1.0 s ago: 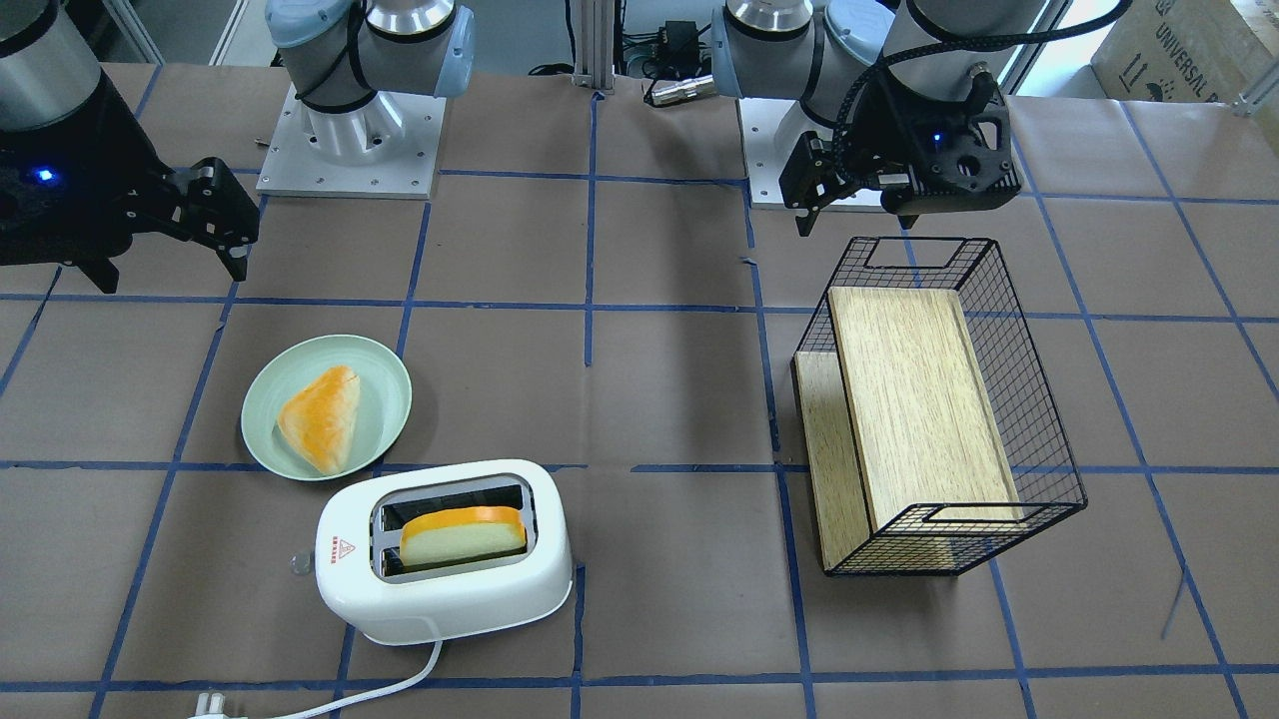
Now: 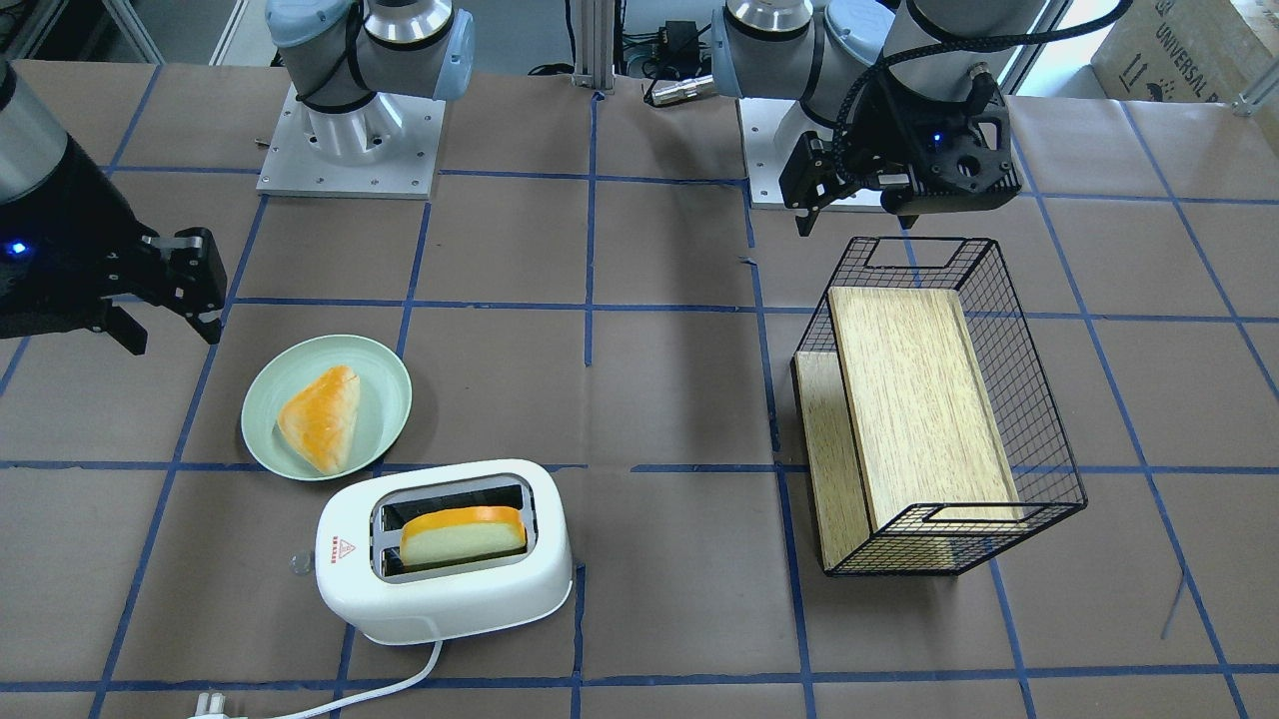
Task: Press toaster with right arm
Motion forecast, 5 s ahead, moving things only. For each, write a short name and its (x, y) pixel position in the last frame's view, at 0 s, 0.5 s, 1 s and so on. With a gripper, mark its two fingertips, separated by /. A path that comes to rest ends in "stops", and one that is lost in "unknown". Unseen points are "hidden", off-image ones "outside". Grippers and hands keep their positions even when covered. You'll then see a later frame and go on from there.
left gripper: (214, 342)/(140, 354) (219, 440)/(201, 450) (250, 498)/(242, 510) (276, 531)/(270, 545) (290, 542)/(284, 556) (296, 549)/(289, 563) (303, 556)/(297, 569) (310, 563)/(304, 576) (309, 567)/(303, 579) (300, 567)/(294, 579) (291, 547)/(278, 559)

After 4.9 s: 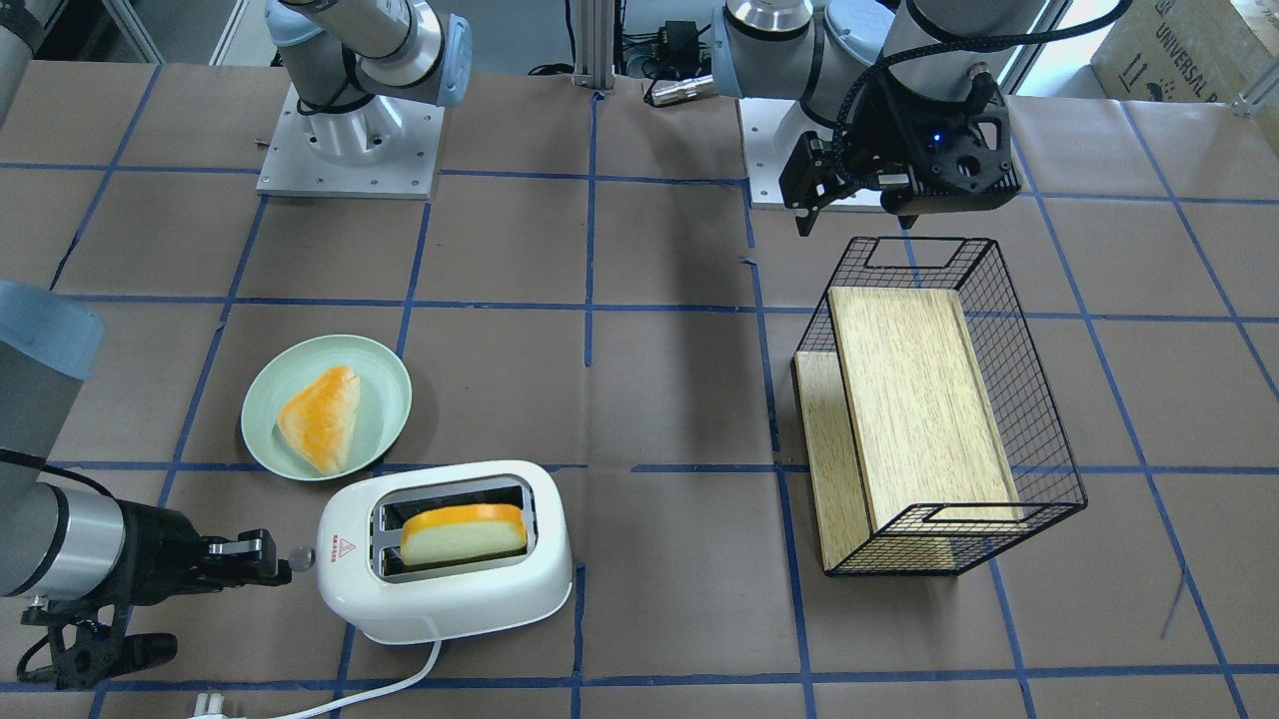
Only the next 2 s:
left gripper: (292, 567)/(286, 579) (290, 464)/(246, 479) (289, 361)/(207, 379) (288, 258)/(167, 280) (294, 240)/(174, 260)

